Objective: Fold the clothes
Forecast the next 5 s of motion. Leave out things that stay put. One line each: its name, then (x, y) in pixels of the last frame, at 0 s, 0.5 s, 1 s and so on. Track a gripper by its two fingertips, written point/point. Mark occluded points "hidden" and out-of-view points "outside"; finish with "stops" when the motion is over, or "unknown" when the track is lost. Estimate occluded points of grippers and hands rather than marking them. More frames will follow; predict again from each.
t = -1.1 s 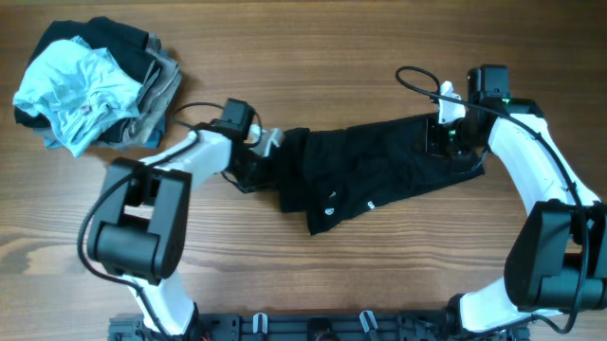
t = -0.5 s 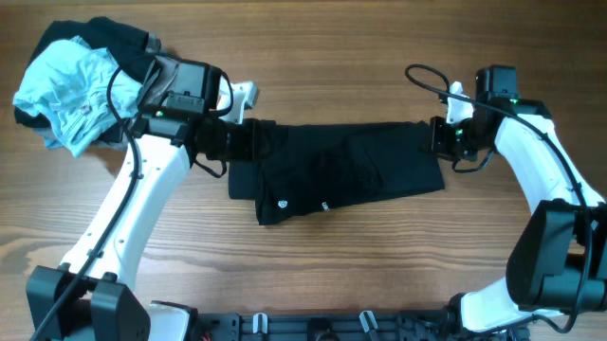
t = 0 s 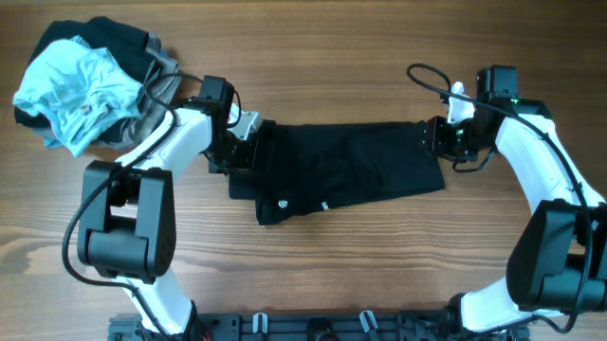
black garment with white logo: (334, 168) (313, 175) (318, 161) (326, 168) (322, 162) (326, 146) (337, 145) (349, 144) (355, 145) (328, 151) (159, 57)
robot's left gripper: (242, 170)/(278, 171) (249, 191)/(249, 191) (295, 138)/(295, 138) (324, 155)/(350, 167) (290, 156)/(290, 156) (306, 109)/(306, 109) (283, 154)/(316, 138) (333, 147)/(334, 146) (331, 153)/(356, 142) (322, 160)/(323, 159) (151, 21)/(153, 20)
robot's right gripper: (414, 145)/(429, 149) (415, 146)/(429, 150) (415, 146)/(429, 150) (413, 147)/(427, 151) (362, 145)/(362, 145) (361, 140)/(363, 139) (357, 148)/(359, 147) (358, 155)/(359, 154) (362, 159)/(363, 159) (373, 158)/(373, 158) (384, 137)/(384, 137)

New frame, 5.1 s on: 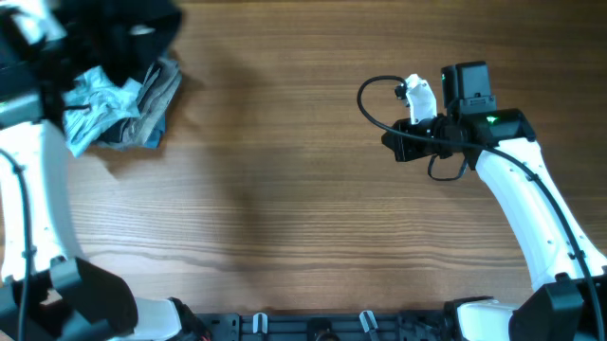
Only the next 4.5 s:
black garment with white logo: (119, 33) (69, 70) (60, 70) stops
robot's left gripper: (99, 27)/(101, 26) (55, 121)/(80, 86) (108, 86)/(167, 90) (103, 125)/(169, 132) (103, 125)/(168, 131) (103, 125)/(168, 131) (103, 125)/(168, 131) (97, 112)/(171, 124) (139, 171)/(194, 173) (155, 181)/(204, 180)
robot's right gripper: (384, 139)/(384, 139) (384, 140)/(384, 140) (409, 102)/(431, 95) (418, 167)/(472, 145) (412, 187)/(467, 162) (396, 191)/(446, 169) stops

